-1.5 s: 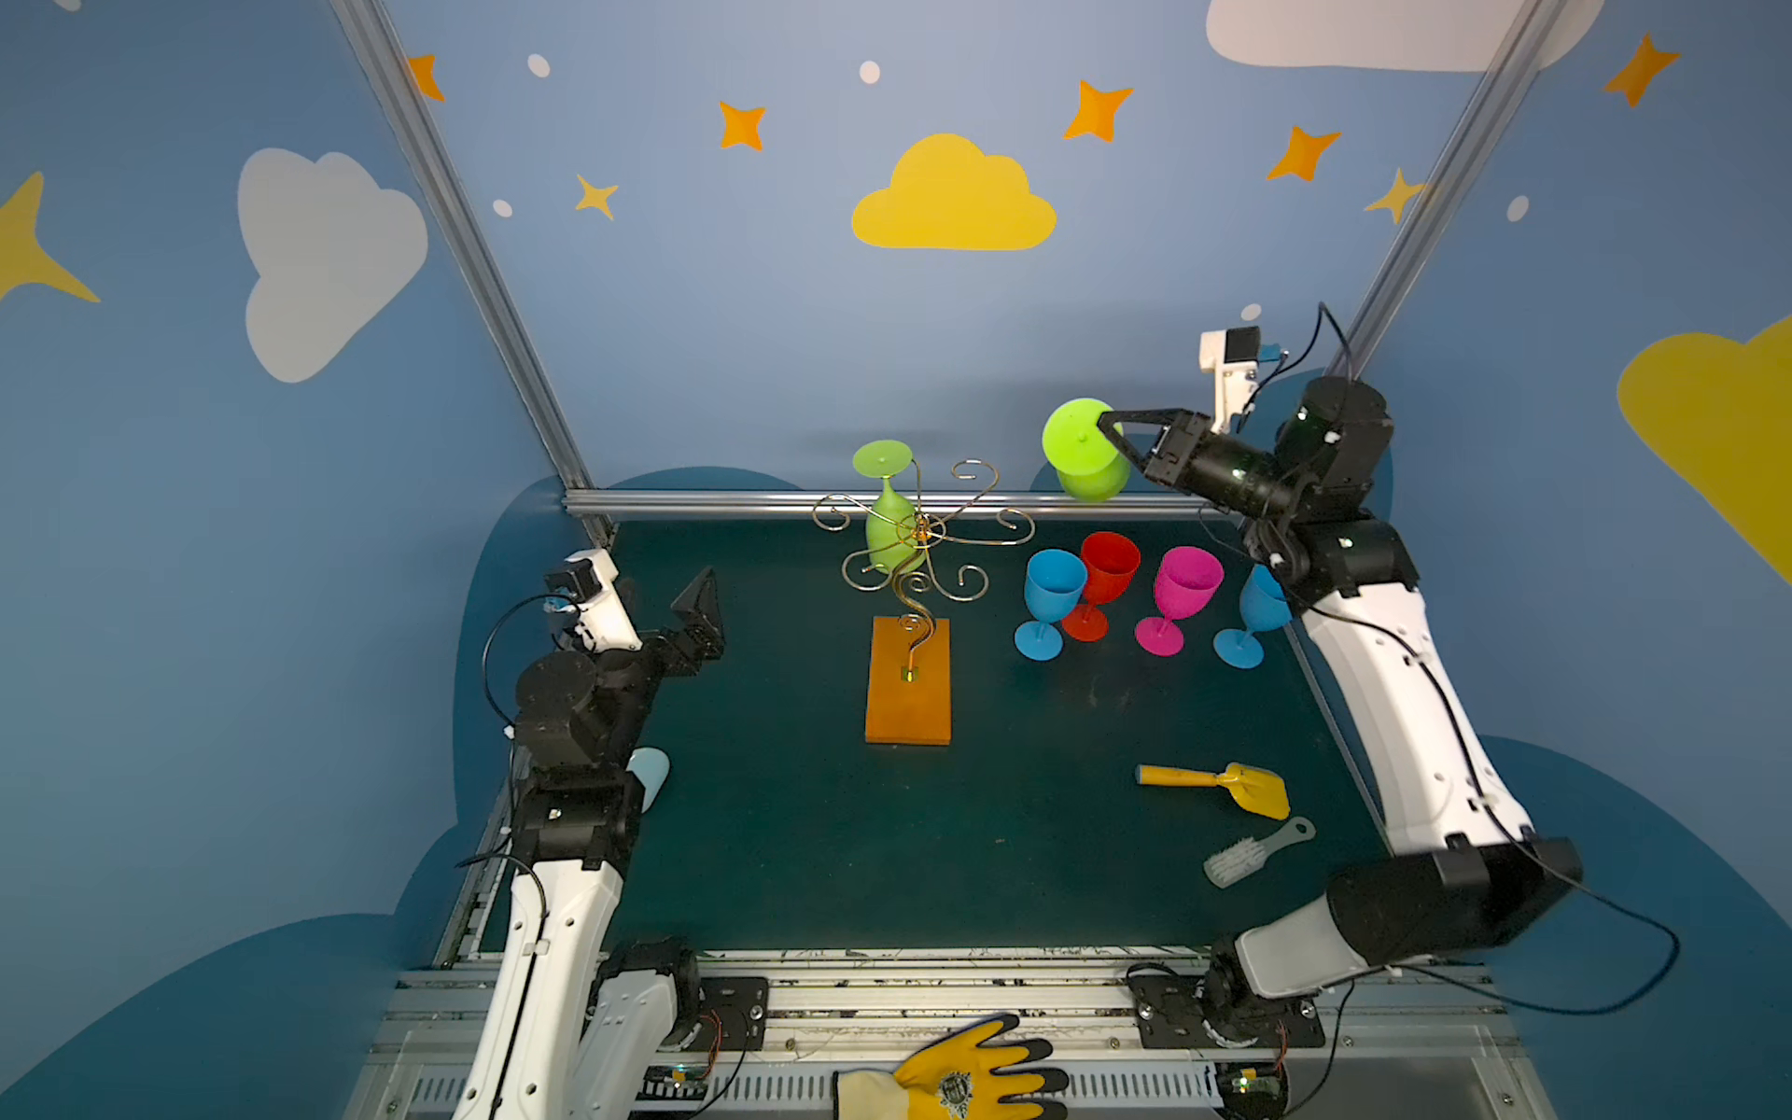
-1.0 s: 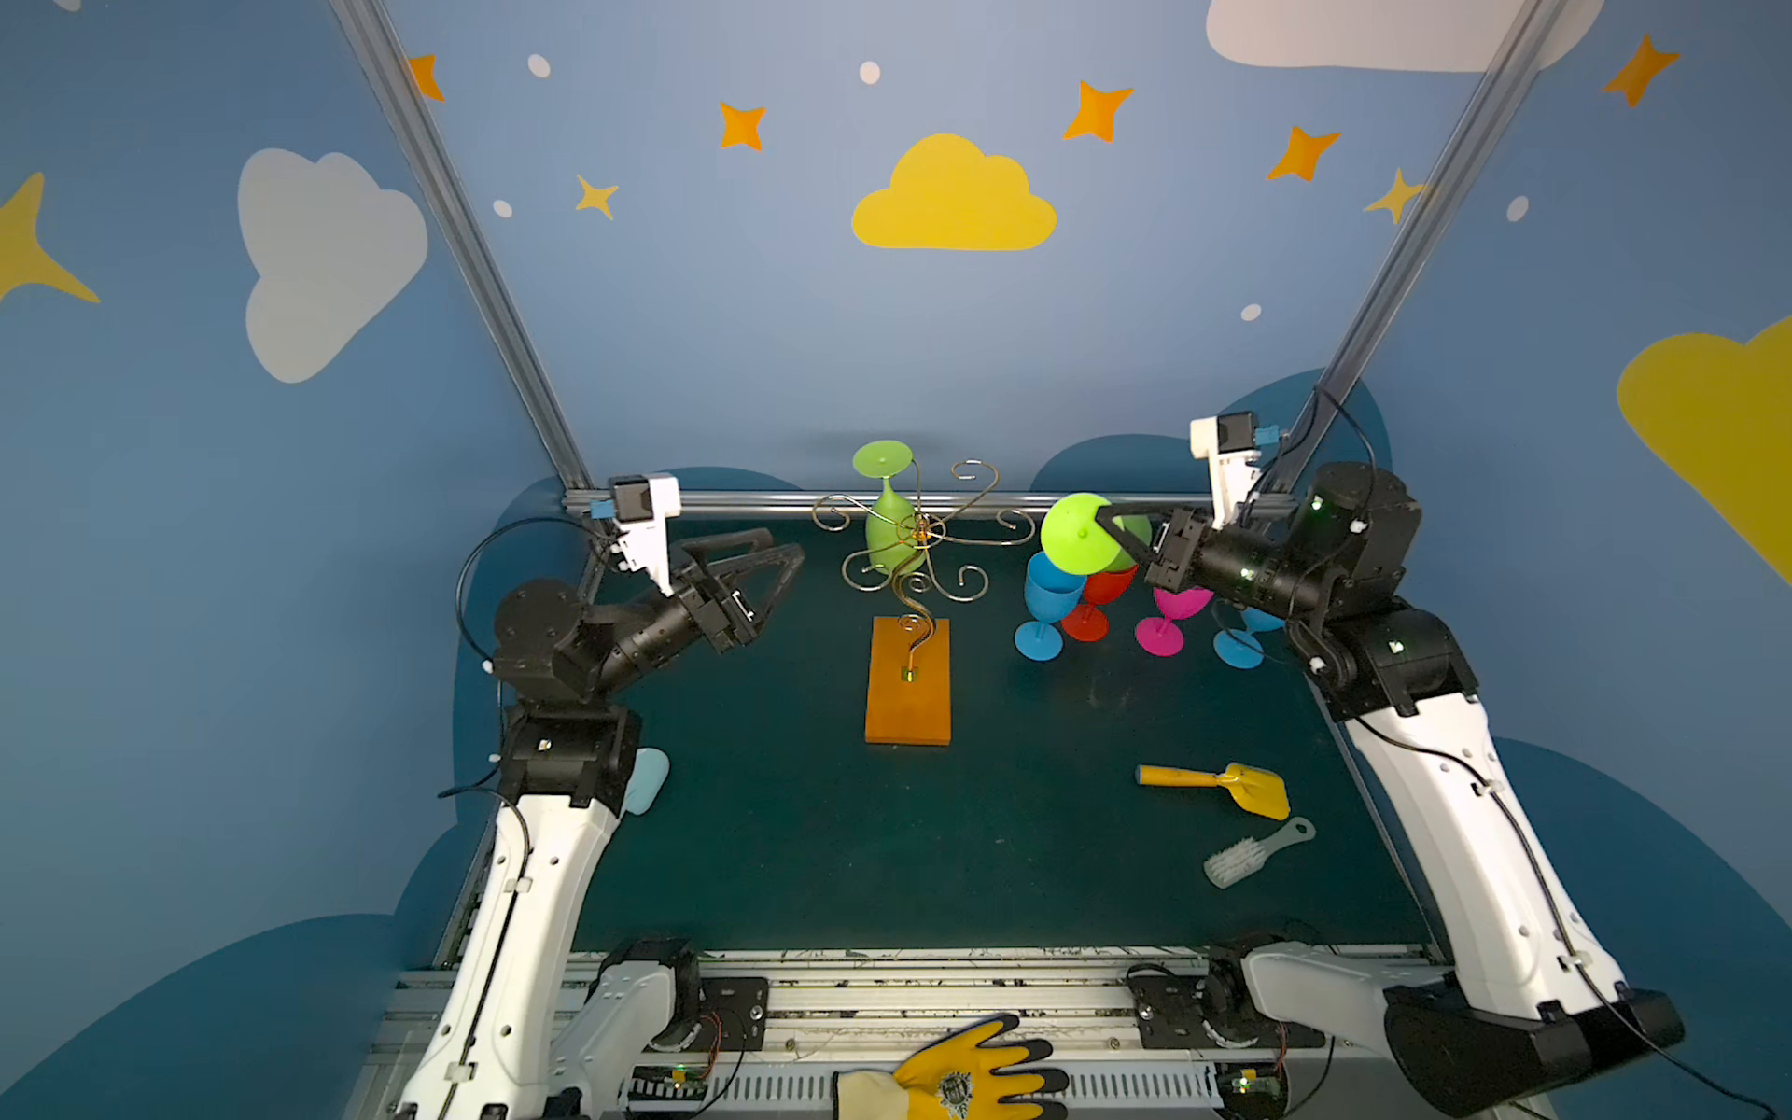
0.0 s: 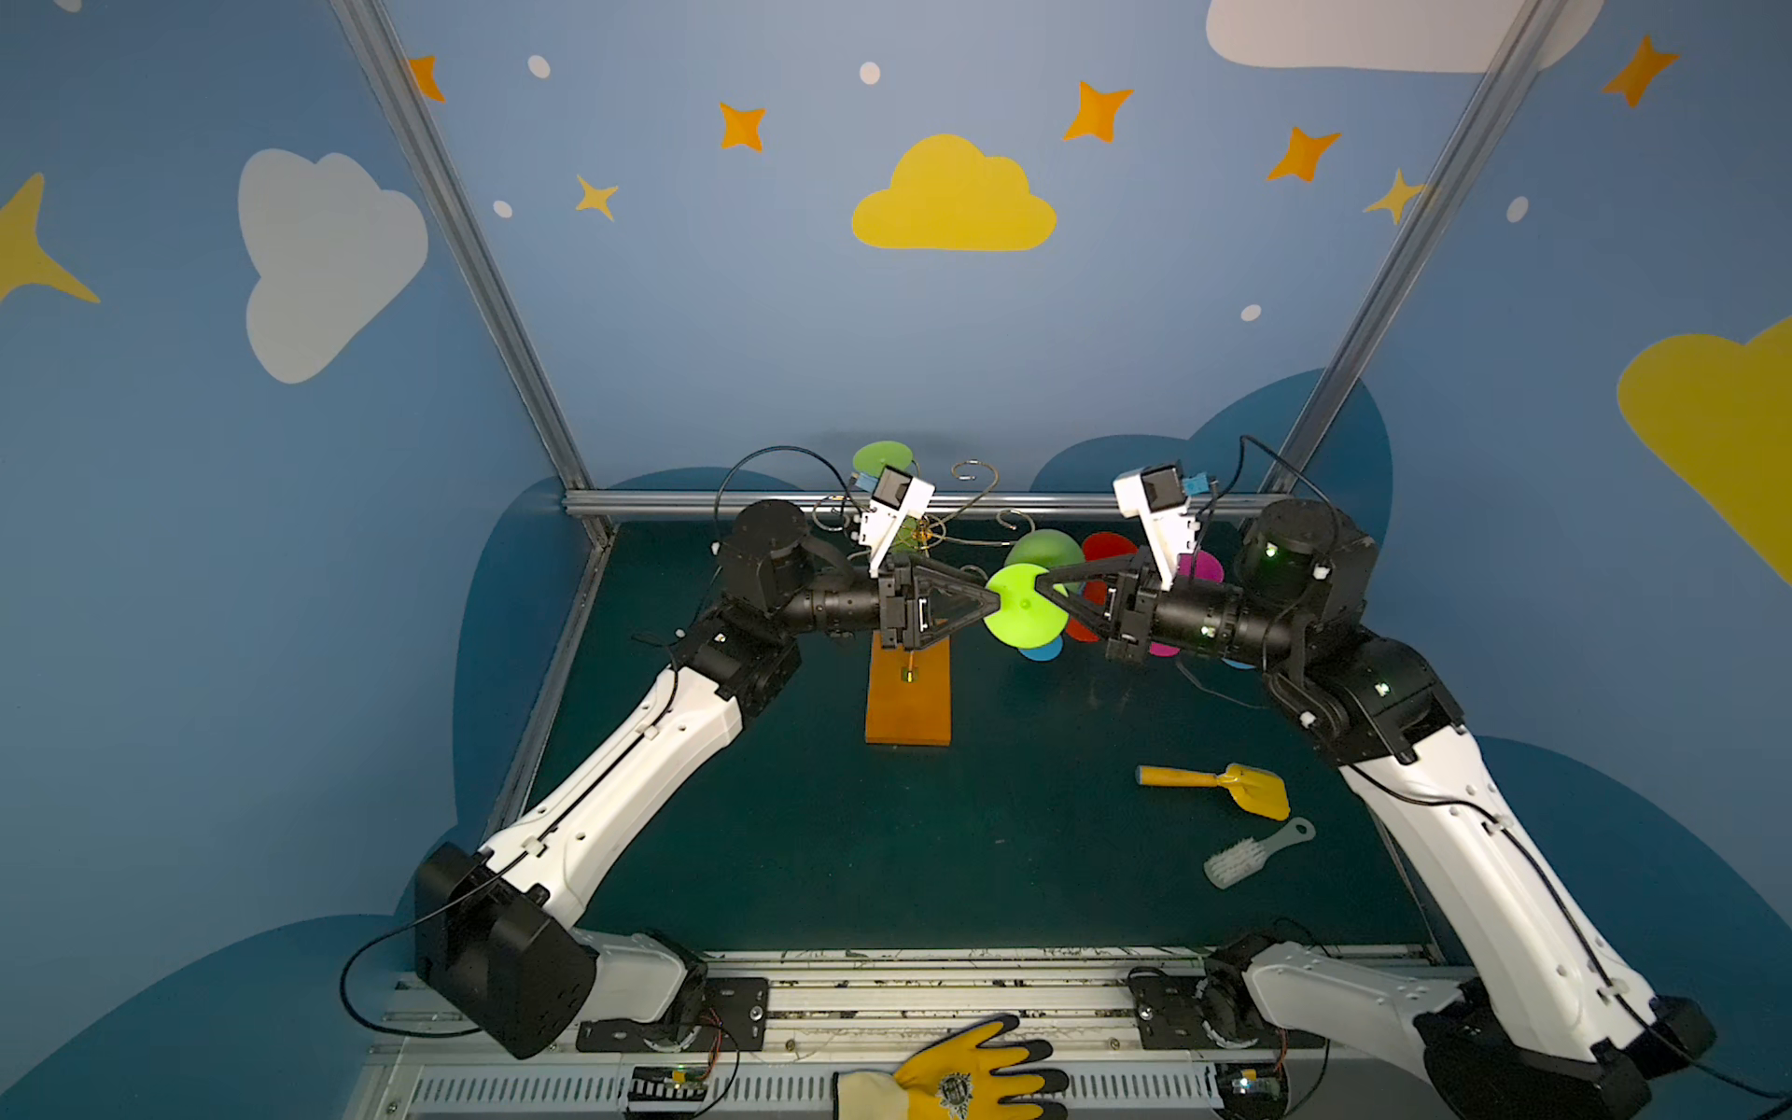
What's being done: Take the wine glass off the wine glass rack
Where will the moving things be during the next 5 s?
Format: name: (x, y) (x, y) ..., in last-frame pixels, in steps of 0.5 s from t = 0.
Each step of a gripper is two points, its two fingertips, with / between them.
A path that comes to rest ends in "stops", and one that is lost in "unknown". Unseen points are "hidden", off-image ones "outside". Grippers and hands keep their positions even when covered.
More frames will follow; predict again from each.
green plastic wine glass: (1033, 588) (1022, 592) (1011, 596) (1004, 594) (997, 591) (1002, 585) (1005, 582) (1030, 575) (1058, 573) (1063, 600) (1037, 622)
left gripper: (988, 580)/(1000, 602) (994, 588)/(1001, 603) (1000, 596)/(1002, 605) (991, 589)/(993, 598) (983, 582)/(983, 591) (988, 577)/(988, 585) (991, 571)/(991, 582) (982, 568)/(988, 582) (964, 561)/(982, 586) (950, 535)/(980, 591) (949, 534)/(978, 594)
right gripper: (1033, 585)/(1036, 577) (1029, 594)/(1046, 574) (1025, 602)/(1056, 571) (1023, 615)/(1065, 587) (1022, 627)/(1075, 602) (1008, 633)/(1053, 585) (1014, 630)/(1056, 585) (1021, 622)/(1074, 587) (1034, 618)/(1097, 591) (1035, 635)/(1098, 613) (1009, 653)/(1069, 629)

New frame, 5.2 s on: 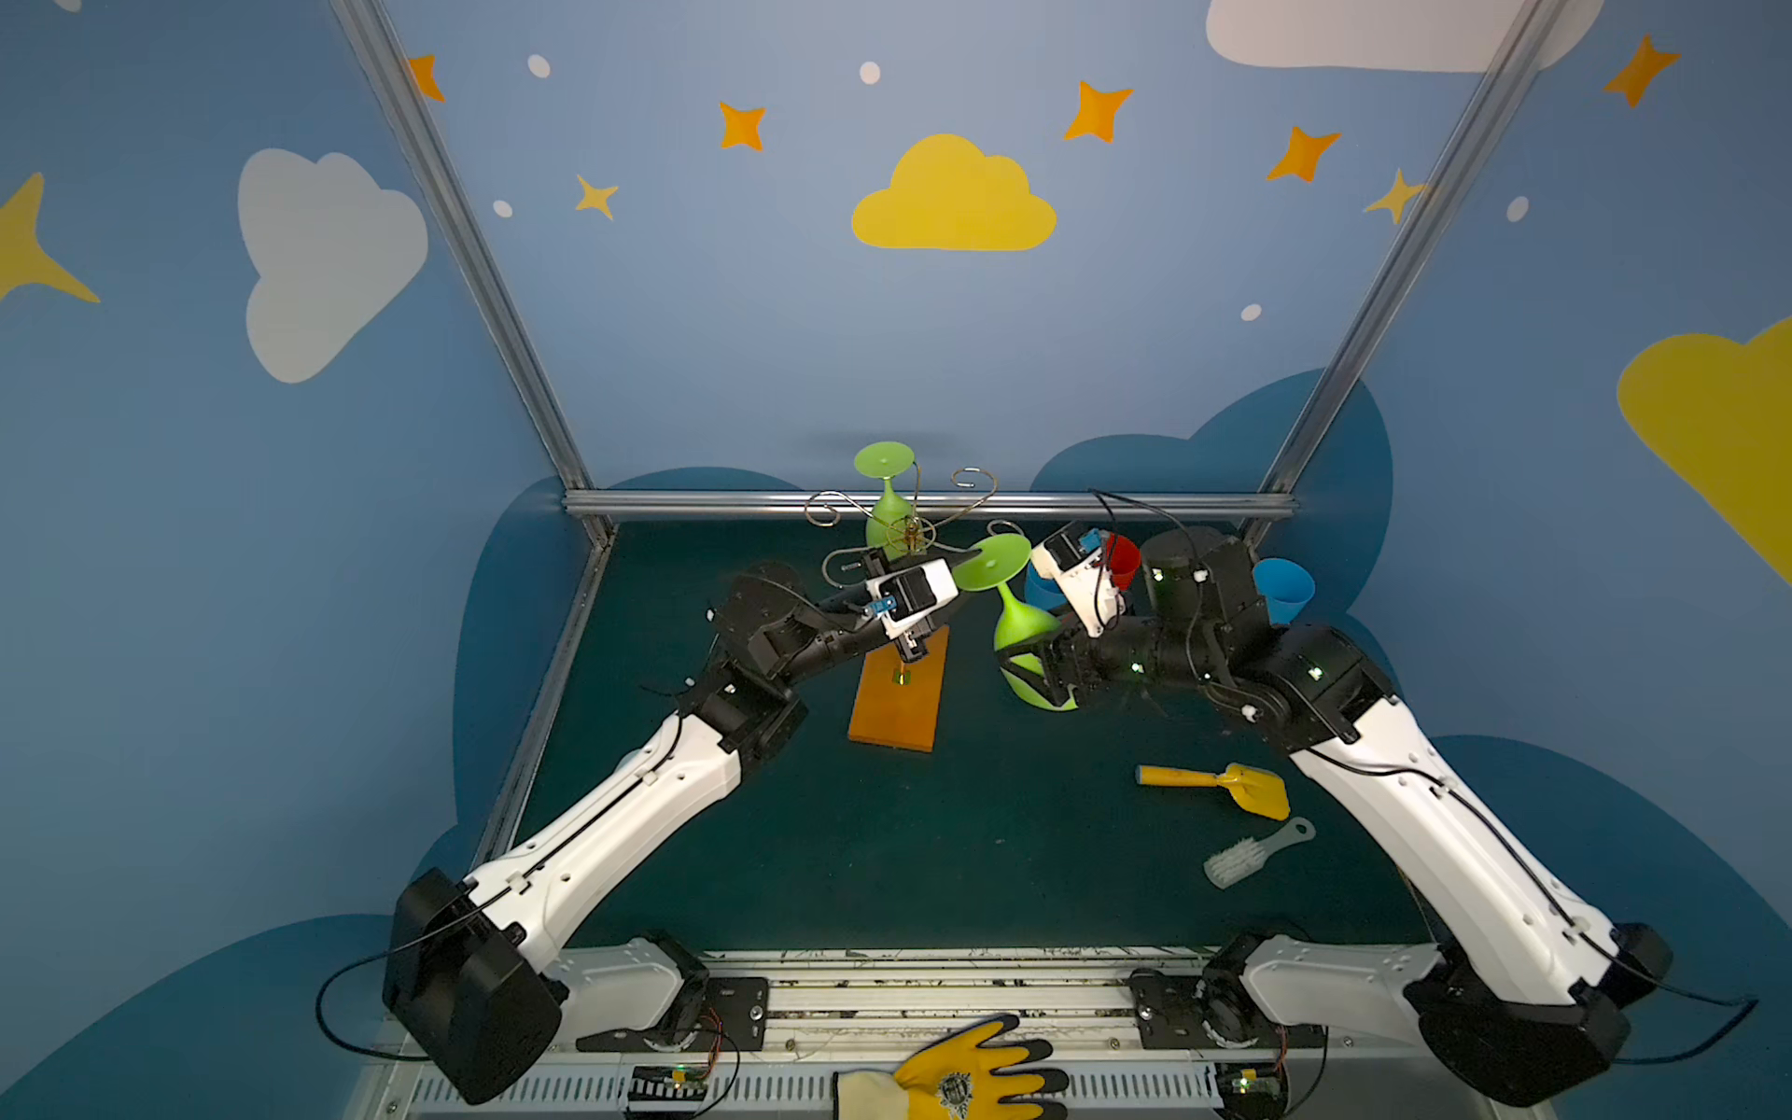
green plastic wine glass: (1025, 627) (1030, 635) (1031, 606) (1016, 585) (1016, 580) (1036, 588) (1087, 641) (1096, 684) (1058, 690) (1036, 675) (1033, 670)
left gripper: (941, 543)/(972, 599) (936, 533)/(964, 582) (928, 528)/(950, 559) (929, 540)/(938, 549) (926, 534)/(937, 547) (895, 522)/(913, 546) (784, 516)/(796, 526) (716, 533)/(724, 536) (692, 558)/(701, 561) (674, 560)/(683, 563) (669, 560)/(678, 563)
right gripper: (997, 658)/(1056, 633) (1004, 648)/(1063, 623) (1053, 638)/(1095, 619) (1084, 633)/(1093, 611) (1063, 596)/(1073, 583) (1088, 600)/(1097, 589) (1138, 645)/(1147, 634) (1136, 678)/(1146, 666) (1082, 681)/(1091, 666) (1054, 668)/(1061, 652) (1049, 659)/(1057, 644)

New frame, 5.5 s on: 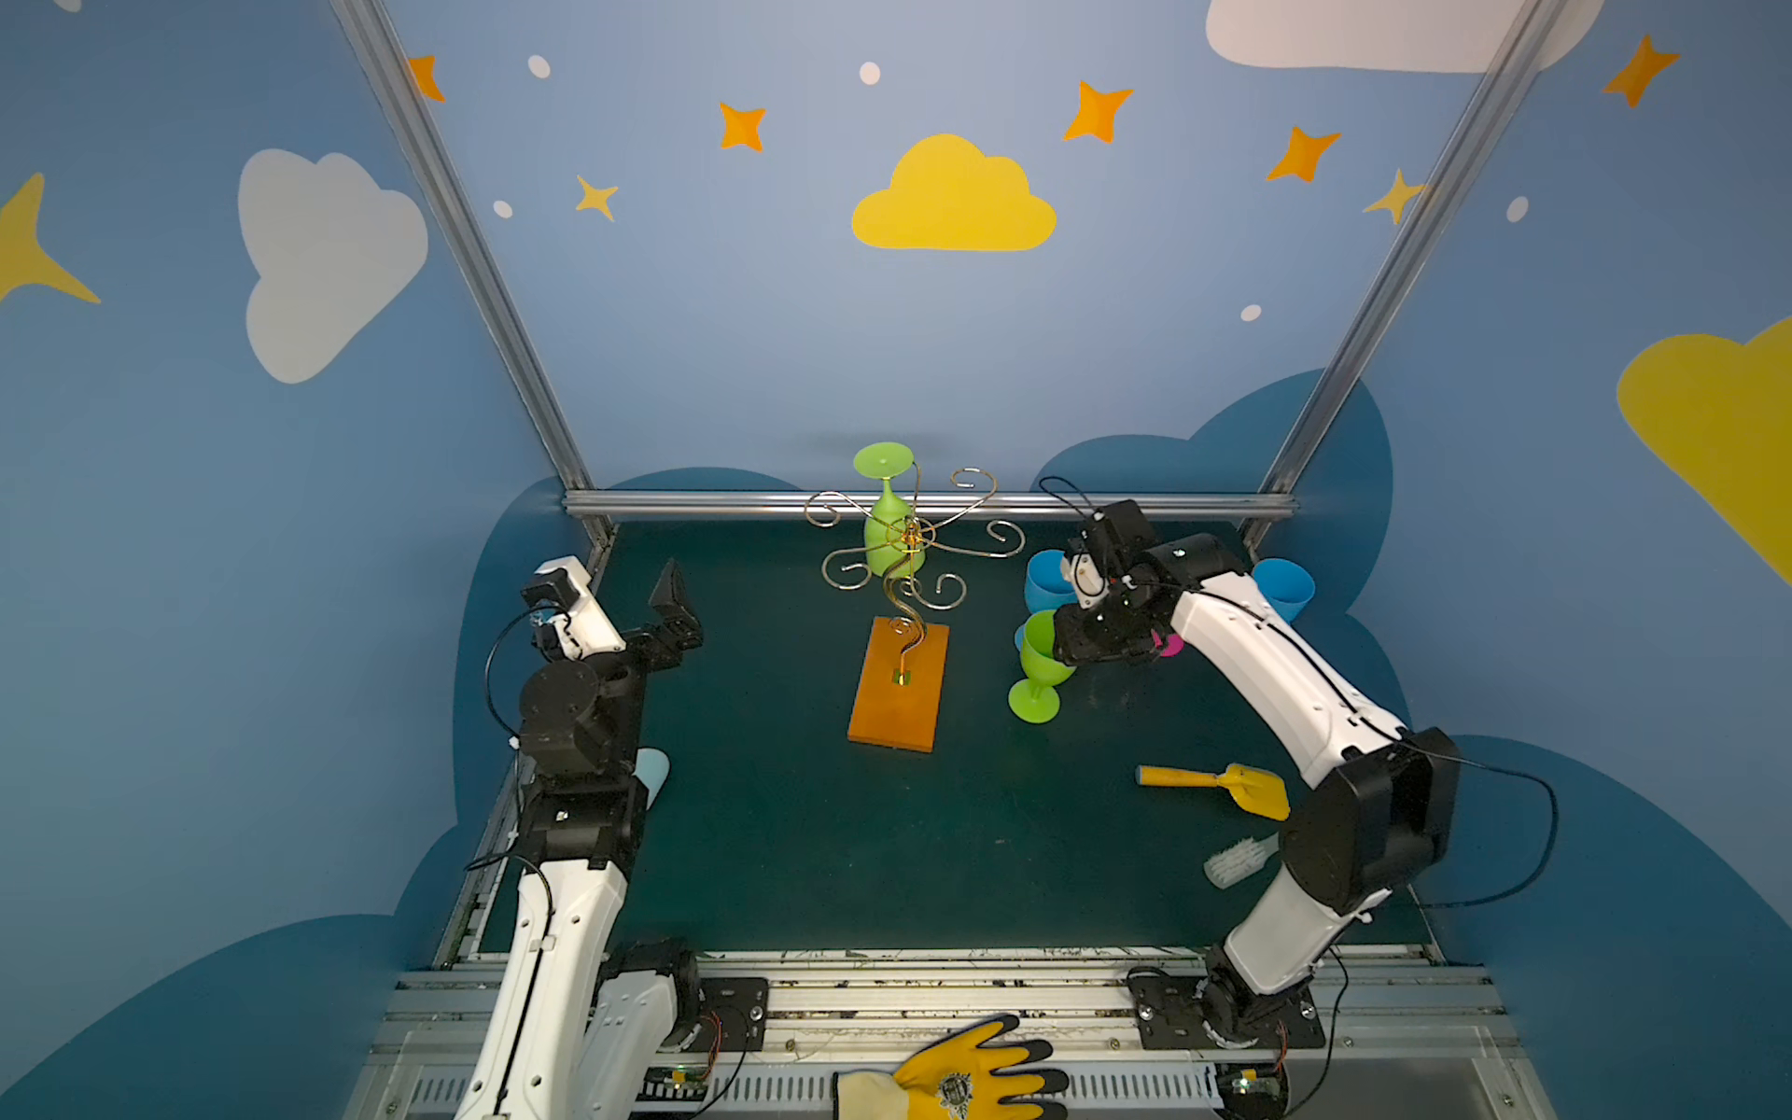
left gripper: (669, 560)/(678, 563) (680, 536)/(691, 540) (711, 488)/(725, 494) (774, 442)/(787, 449) (837, 426)/(847, 437) (853, 437)/(860, 447) (869, 448)/(873, 457) (878, 452)/(880, 460) (882, 448)/(882, 454) stops
right gripper: (1056, 652)/(1061, 633) (1089, 652)/(1096, 632) (1121, 653)/(1126, 637) (1131, 652)/(1134, 636) (1138, 659)/(1140, 643) (1139, 663)/(1142, 647) stops

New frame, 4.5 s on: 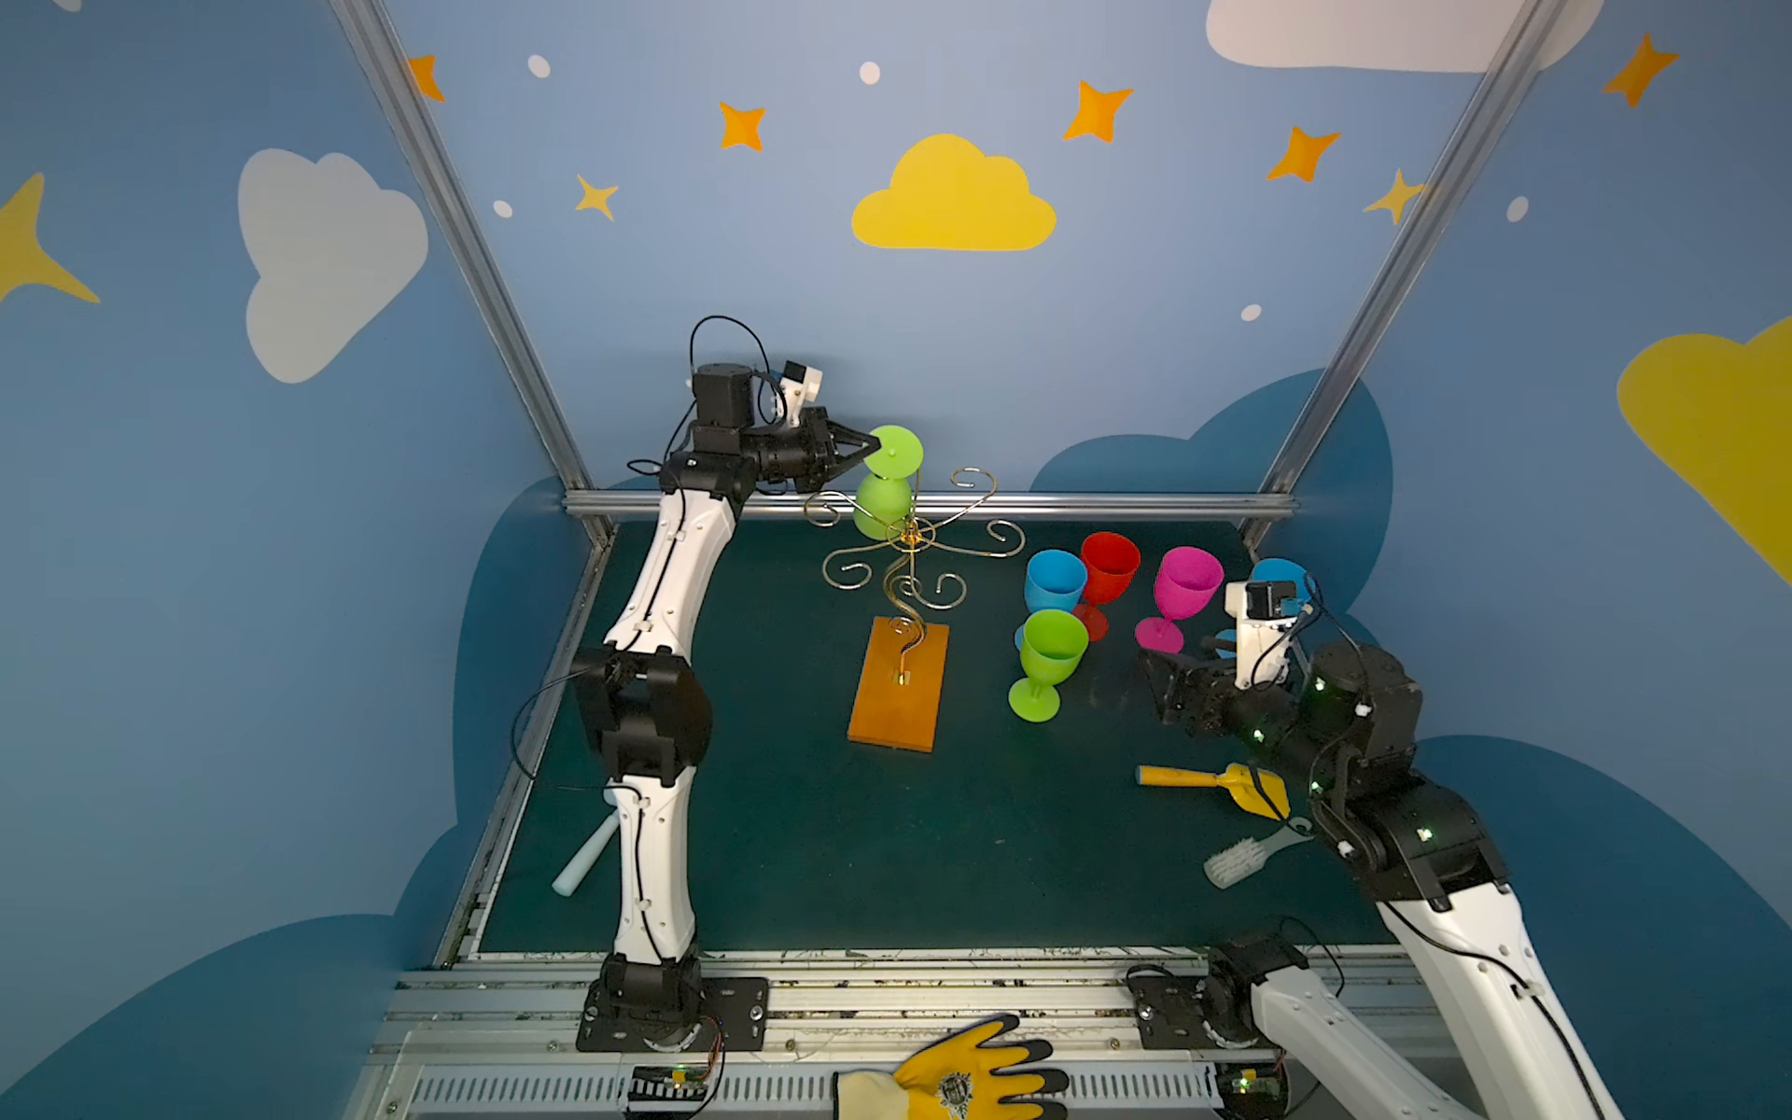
green plastic wine glass: (888, 484) (899, 479) (896, 490) (880, 495) (872, 498) (844, 498) (783, 451) (834, 410) (925, 411) (984, 479) (995, 503)
left gripper: (882, 440)/(882, 448) (890, 437)/(890, 445) (890, 448)/(890, 457) (875, 453)/(875, 461) (864, 458)/(864, 466) (836, 457)/(836, 465) (762, 409)/(764, 418) (805, 372)/(806, 380) (892, 374)/(892, 383) (954, 440)/(954, 451) (967, 463)/(967, 472)
right gripper: (1145, 669)/(1148, 652) (1148, 672)/(1151, 655) (1148, 672)/(1151, 655) (1148, 672)/(1151, 655) (1148, 672)/(1151, 655) (1148, 672)/(1151, 655) (1137, 659)/(1142, 644) (1125, 615)/(1148, 601) (1096, 575)/(1141, 552) (1034, 564)/(1089, 508) (988, 549)/(1049, 491)

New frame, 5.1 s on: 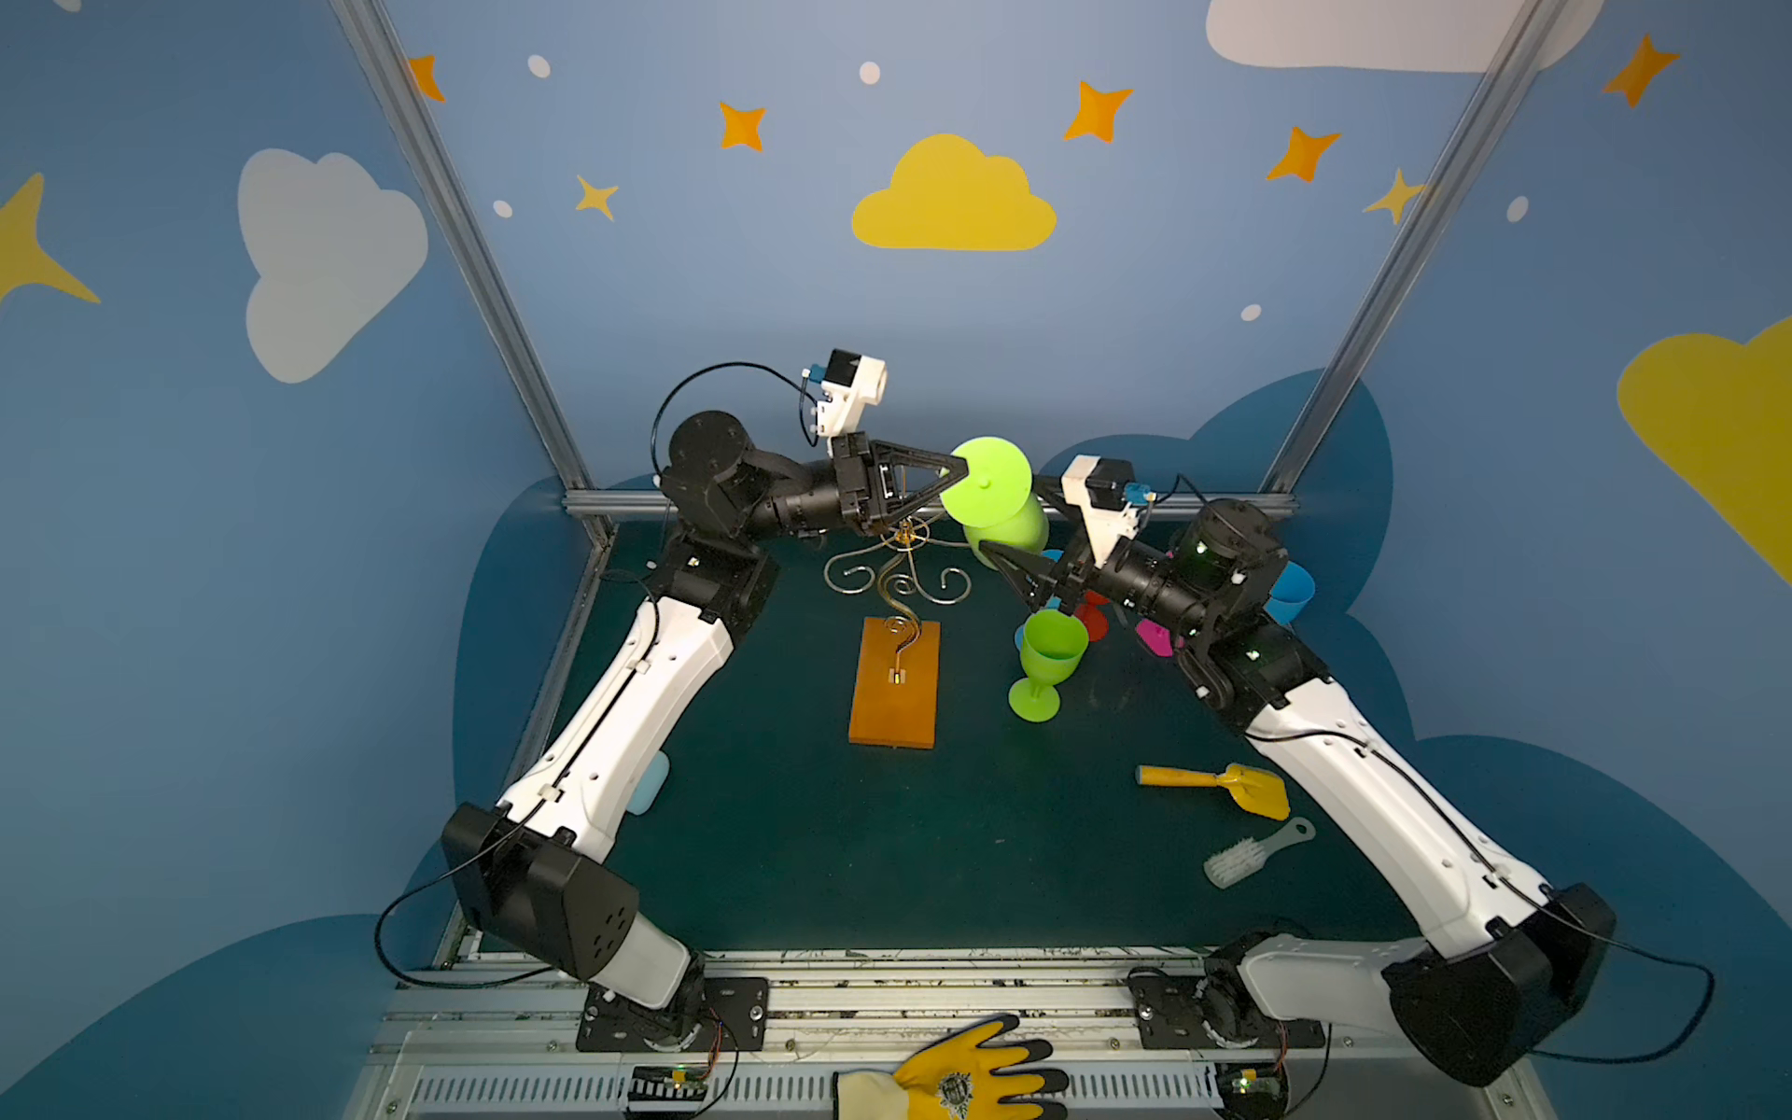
green plastic wine glass: (1047, 664) (1047, 664) (1047, 664) (1047, 664) (1058, 682) (1070, 703) stops
green plastic wine glass: (997, 501) (997, 504) (997, 506) (1033, 620) (1055, 771) (1087, 847) (1141, 896) (1139, 896) (1099, 860) (1061, 829) (1048, 819)
left gripper: (969, 462)/(969, 470) (970, 459)/(970, 469) (971, 457)/(971, 468) (948, 465)/(960, 485) (913, 485)/(947, 517) (878, 496)/(927, 533) (843, 508)/(906, 547) (856, 553)/(904, 593) (857, 589)/(905, 623) (846, 613)/(893, 642) (846, 665)/(883, 687)
right gripper: (977, 546)/(1039, 493) (971, 547)/(1036, 499) (964, 549)/(1034, 506) (1020, 576)/(1072, 543) (1059, 622)/(1100, 601) (1074, 691)/(1111, 672) (1092, 782)/(1120, 758) (1109, 812)/(1130, 783) (1124, 810)/(1140, 777) (1097, 802)/(1118, 772) (1075, 786)/(1097, 756)

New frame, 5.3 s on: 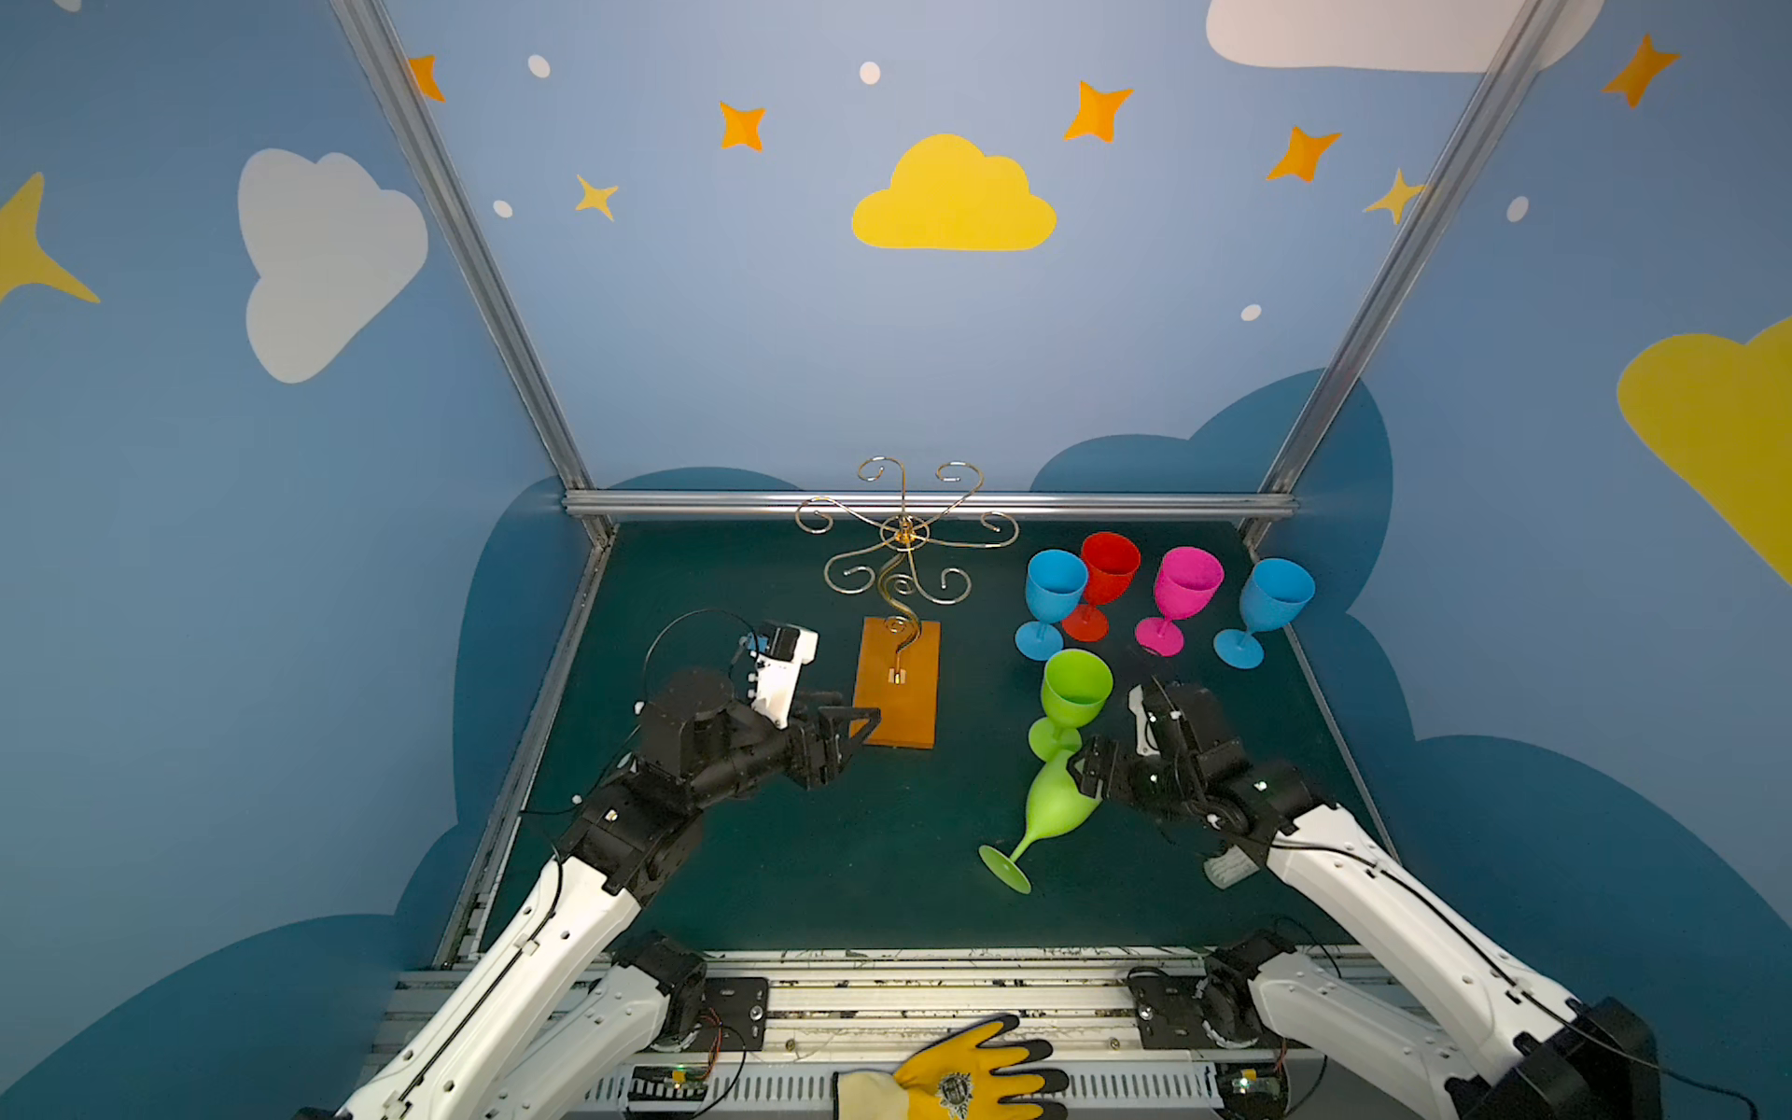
green plastic wine glass: (1070, 703) (1064, 700) (1016, 694) stops
green plastic wine glass: (1047, 818) (1072, 837) (1067, 862) (1065, 869) (1051, 887) (1033, 896) (1033, 896) (1033, 896) (1033, 896) (1013, 885) (965, 853)
left gripper: (848, 700)/(879, 717) (846, 742)/(871, 756) (846, 745)/(871, 759) (846, 745)/(871, 759) (846, 745)/(871, 759) (848, 749)/(872, 763) (861, 780)/(883, 796) (874, 836)/(892, 849) (848, 804)/(870, 811) (829, 785)/(850, 788) (828, 781)/(848, 786)
right gripper: (1070, 776)/(1089, 745) (1056, 759)/(1075, 731) (1036, 784)/(1056, 750) (1058, 794)/(1077, 760) (1060, 824)/(1076, 791) (1079, 825)/(1090, 798) (1081, 823)/(1093, 797) (1074, 833)/(1092, 800) (1042, 895)/(1064, 840) (1000, 885)/(1027, 837) (951, 823)/(979, 790)

